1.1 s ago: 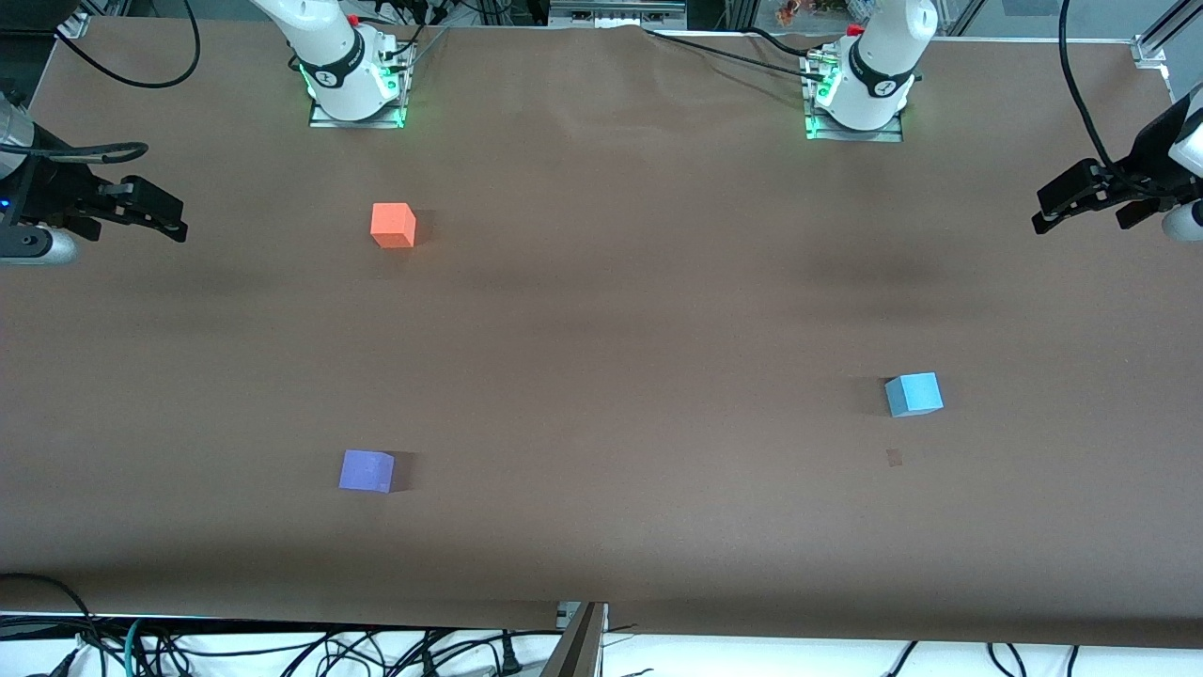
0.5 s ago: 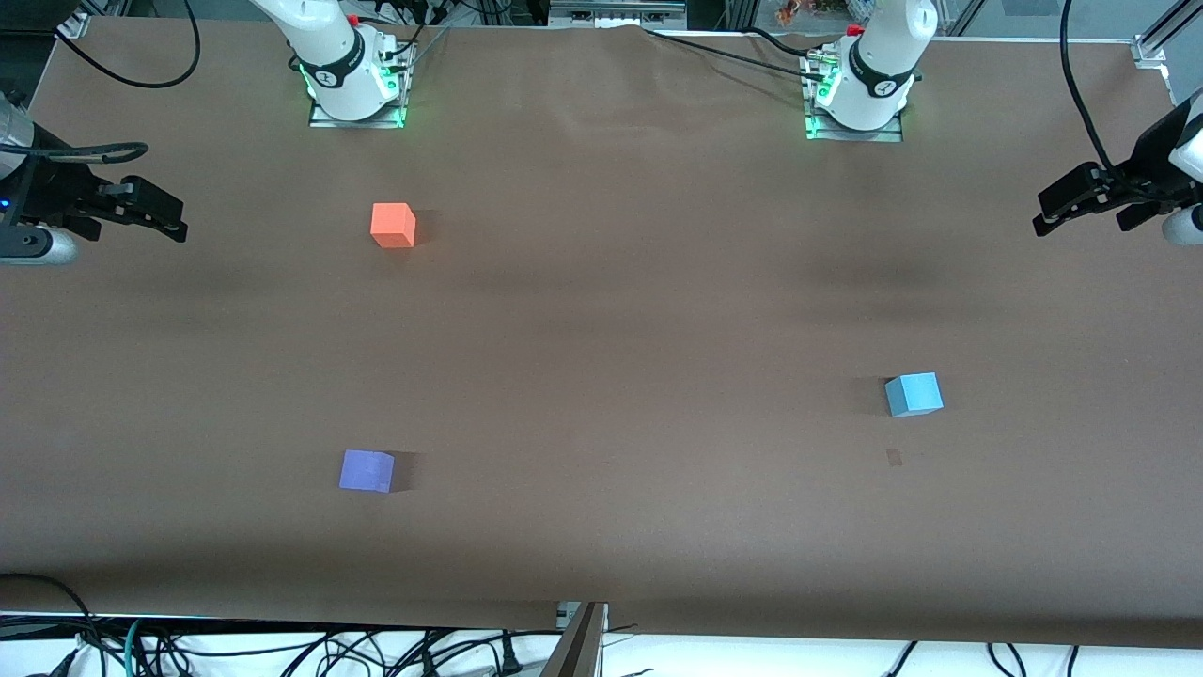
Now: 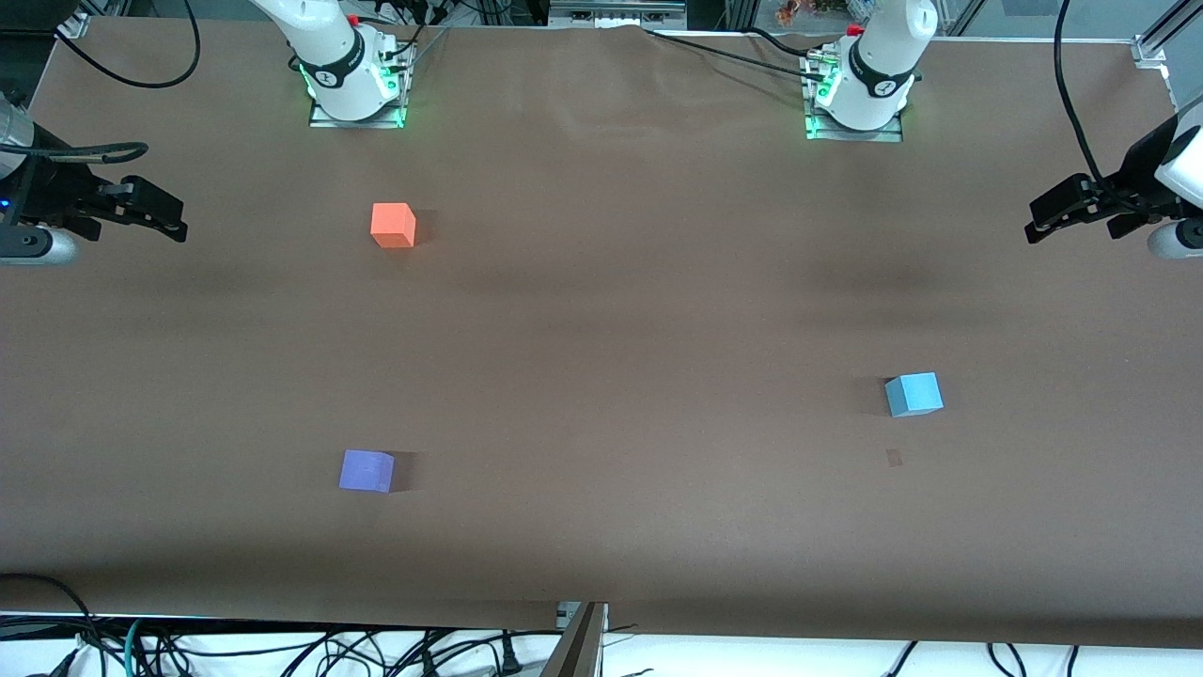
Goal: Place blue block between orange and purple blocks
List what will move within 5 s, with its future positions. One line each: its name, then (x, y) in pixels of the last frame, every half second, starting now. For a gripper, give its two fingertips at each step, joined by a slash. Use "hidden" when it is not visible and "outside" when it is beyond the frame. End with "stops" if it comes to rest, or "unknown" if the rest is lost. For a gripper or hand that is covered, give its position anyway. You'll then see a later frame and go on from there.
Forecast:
light blue block: (914, 393) (914, 393) (914, 393) (914, 393) (914, 393) (899, 391) (835, 385) (685, 372) (536, 359) (481, 365) (481, 365)
robot's left gripper: (1031, 236)/(1105, 231) (1032, 236)/(1107, 232) (1029, 238)/(1103, 234) (966, 331)/(1028, 327) (891, 409)/(940, 403) (885, 414)/(925, 409) (808, 403)/(839, 404) (610, 360)/(642, 355) (506, 340)/(550, 336) (552, 371)/(604, 359) (744, 411)/(797, 394)
robot's right gripper: (102, 234)/(180, 234) (102, 234)/(180, 235) (102, 234)/(181, 235) (103, 234)/(182, 235) (105, 234)/(184, 234) (106, 234)/(184, 234) (106, 234)/(184, 234) (112, 239)/(189, 239) (145, 273)/(216, 273) (195, 316)/(261, 315) (326, 346)/(384, 358)

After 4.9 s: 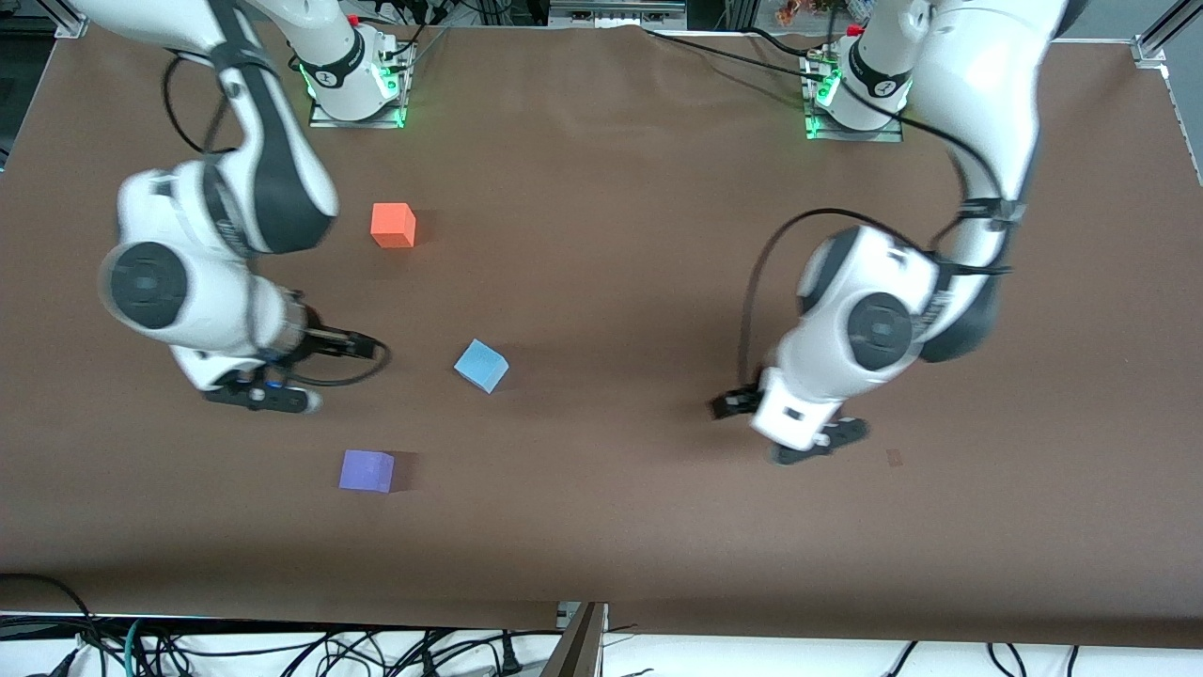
light blue block: (481, 365) (481, 365) (481, 365) (481, 365) (481, 365) (446, 372) (372, 355) stops
robot's left gripper: (716, 412)/(770, 395) (869, 341)/(926, 326) (991, 239)/(1057, 222) (1021, 226)/(1091, 209) (1024, 241)/(1095, 225) (1008, 234)/(1080, 220) (1006, 234)/(1078, 220) (985, 231)/(1059, 220) stops
robot's right gripper: (303, 343)/(363, 351) (407, 363)/(455, 387) (446, 365)/(488, 393) (457, 351)/(498, 380) (456, 347)/(494, 373) (431, 365)/(461, 376) (347, 351)/(378, 354) (348, 348)/(378, 349) (335, 354)/(376, 355) (251, 330)/(315, 331) (145, 294)/(220, 290)

